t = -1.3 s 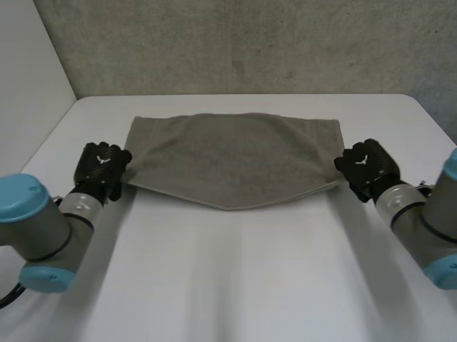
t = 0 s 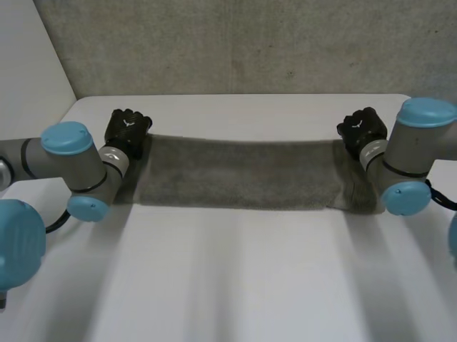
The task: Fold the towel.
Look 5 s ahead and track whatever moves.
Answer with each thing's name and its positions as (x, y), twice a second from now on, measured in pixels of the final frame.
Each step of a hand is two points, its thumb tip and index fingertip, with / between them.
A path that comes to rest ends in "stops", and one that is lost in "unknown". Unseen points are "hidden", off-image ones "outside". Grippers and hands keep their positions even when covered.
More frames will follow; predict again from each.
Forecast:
gray towel: (246, 175) (243, 178) (243, 178) (246, 179) (258, 183) (270, 187) (265, 189) (275, 197) (287, 206) (267, 207) (256, 207)
left hand: (144, 138)/(149, 123) (142, 171)/(150, 110) (148, 197)/(147, 129) (149, 203)/(149, 134) (150, 204)/(150, 136) (152, 206)/(152, 138) (165, 214)/(169, 145) (173, 207)/(178, 134) (184, 199)/(189, 124) (213, 227)/(220, 158) (231, 244)/(239, 177)
right hand: (346, 142)/(339, 130) (365, 190)/(343, 144) (371, 216)/(359, 180) (355, 203)/(346, 179) (307, 167)/(296, 148) (260, 131)/(245, 116) (306, 183)/(294, 165) (343, 208)/(334, 186) (340, 206)/(331, 176) (300, 224)/(285, 179) (276, 235)/(257, 180)

